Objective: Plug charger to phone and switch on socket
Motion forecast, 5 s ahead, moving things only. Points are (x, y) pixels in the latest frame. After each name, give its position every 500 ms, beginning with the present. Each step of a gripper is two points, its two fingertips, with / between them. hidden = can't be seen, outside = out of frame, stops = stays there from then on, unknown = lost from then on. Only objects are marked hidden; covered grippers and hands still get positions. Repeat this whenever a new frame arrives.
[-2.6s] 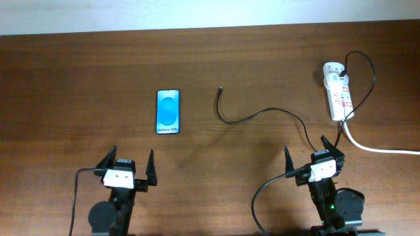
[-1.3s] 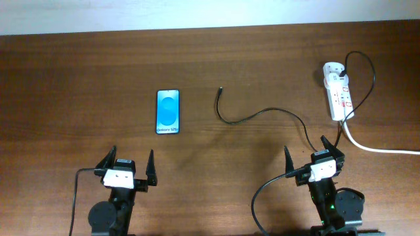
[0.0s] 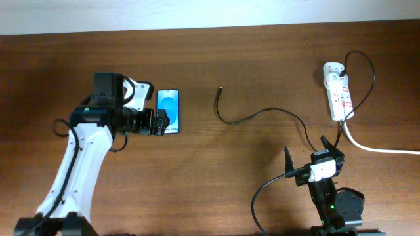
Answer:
blue-screen smartphone: (168, 112) (168, 112) (168, 112) (167, 112) (168, 111) (177, 107) (194, 107) (206, 101) (206, 95) stops
robot's left gripper: (139, 120)/(168, 123) (142, 83)/(174, 85) (153, 103)/(181, 104) (153, 107)/(180, 111) (158, 108)/(178, 111) (168, 105)/(189, 101) (185, 115)/(200, 98) (203, 107)/(210, 83) stops

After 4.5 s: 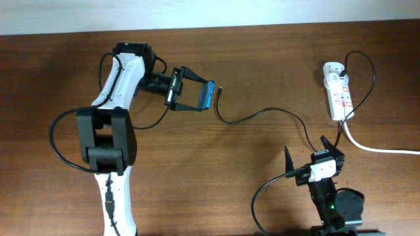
blue-screen smartphone: (206, 95) (206, 96) (206, 96) (206, 96) (210, 99) (210, 101) (208, 102) (188, 80) (196, 83) (200, 85) (203, 88)
robot's left gripper: (202, 108)/(208, 84) (201, 109)/(207, 85) (201, 109)/(207, 85) (201, 109)/(207, 85) (203, 109)/(209, 85) (207, 113)/(214, 89) (203, 112)/(212, 90) (180, 89)/(194, 68) (182, 90)/(195, 69) (191, 95)/(203, 73) (193, 96)/(206, 74)
robot's right gripper: (286, 146)/(321, 137) (286, 146)/(321, 137) (286, 146)/(321, 137) (286, 146)/(321, 137) (286, 146)/(321, 137) (286, 146)/(321, 137) (287, 144)/(321, 135) (269, 111)/(296, 98) (250, 89)/(261, 92) (212, 89)/(221, 95) (213, 87)/(220, 92)

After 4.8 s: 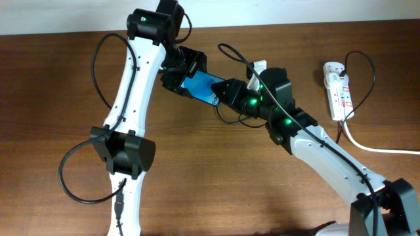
blue-screen smartphone: (202, 87) (204, 88) (206, 89) (239, 93) (314, 99) (298, 77) (279, 66) (261, 58) (258, 55) stops
robot's left gripper: (192, 95)/(205, 74) (194, 96)/(207, 74) (195, 96)/(207, 74) (189, 94)/(209, 67) (190, 81)/(218, 70) (209, 72)/(233, 61) (235, 61)/(245, 50) (250, 56)/(261, 37) (255, 49)/(258, 43) (253, 46)/(255, 41) (254, 43)/(254, 43)
robot's right gripper: (213, 87)/(220, 92) (210, 89)/(216, 93) (213, 90)/(213, 90) (225, 95)/(225, 95) (322, 106)/(322, 107) (321, 80)/(321, 80) (287, 76)/(287, 76) (269, 65)/(269, 65) (262, 65)/(262, 65) stops

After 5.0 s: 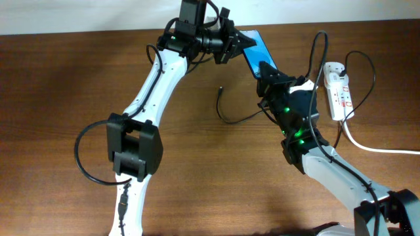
blue-screen smartphone: (258, 55) (247, 58) (219, 55) (184, 50) (159, 47) (154, 46) (154, 47) (155, 47) (156, 48) (175, 52) (207, 63)
black charging cable: (304, 124) (304, 124) (304, 124) (304, 124) (304, 124) (304, 124) (304, 124) (304, 124) (304, 123) (312, 127) (312, 135)
robot's left gripper: (254, 43)/(254, 43) (245, 47)/(245, 47) (207, 48)/(207, 48) (178, 38)/(178, 38) (152, 35)/(152, 34) (152, 35)/(152, 35) (152, 35)/(152, 35) (152, 36)/(152, 36) (153, 37)/(152, 37) (171, 39)/(171, 39) (206, 49)/(206, 49)
robot's right gripper: (262, 64)/(261, 66) (262, 58)/(255, 76) (245, 85)/(253, 108) (237, 128)/(254, 139) (235, 82)/(251, 86) (214, 86)/(224, 89) (215, 94)/(222, 95) (219, 96)/(219, 96) (224, 82)/(225, 82) (252, 88)/(253, 88) (258, 125)/(258, 125)

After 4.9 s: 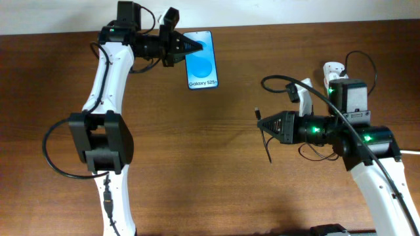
blue-screen smartphone: (201, 60) (234, 75) (236, 69) stops
black charging cable: (313, 134) (308, 136) (304, 132) stops
robot's left gripper: (200, 47)/(200, 47) (236, 63)/(236, 63) (237, 57)/(238, 57) (241, 59)/(241, 59) (239, 57)/(239, 57) stops
robot's right gripper: (260, 124)/(260, 124) (250, 129)/(250, 129) (241, 117)/(242, 117) (239, 118)/(239, 118) (236, 118)/(236, 118) (240, 113)/(240, 113) stops

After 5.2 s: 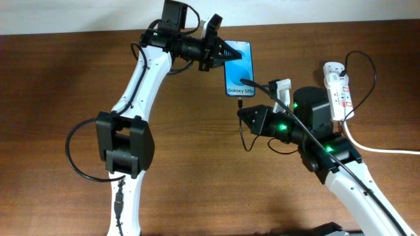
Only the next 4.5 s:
blue-screen smartphone: (239, 68) (239, 68) (238, 67) (238, 67) (238, 67) (238, 66) (234, 71) (218, 85) (208, 96) (201, 105)
black charging cable: (303, 130) (303, 130) (303, 129) (304, 128) (304, 128) (304, 128) (303, 129) (298, 134) (294, 136) (291, 136)
robot's left gripper: (240, 56)/(240, 56) (240, 56)/(240, 56) (240, 56)/(240, 56) (240, 55)/(240, 55) (240, 56)/(240, 55) (241, 55)/(241, 55) (242, 57)/(242, 57) (225, 74)/(225, 74) (203, 85)/(203, 85) (202, 95)/(202, 95)
robot's right gripper: (240, 112)/(240, 112) (241, 111)/(241, 111) (239, 109)/(239, 110) (242, 107)/(242, 107) (242, 107)/(242, 107) (241, 106)/(241, 106) (244, 105)/(245, 105) (249, 99)/(265, 108) (249, 108)/(267, 117) (249, 109)/(267, 118)

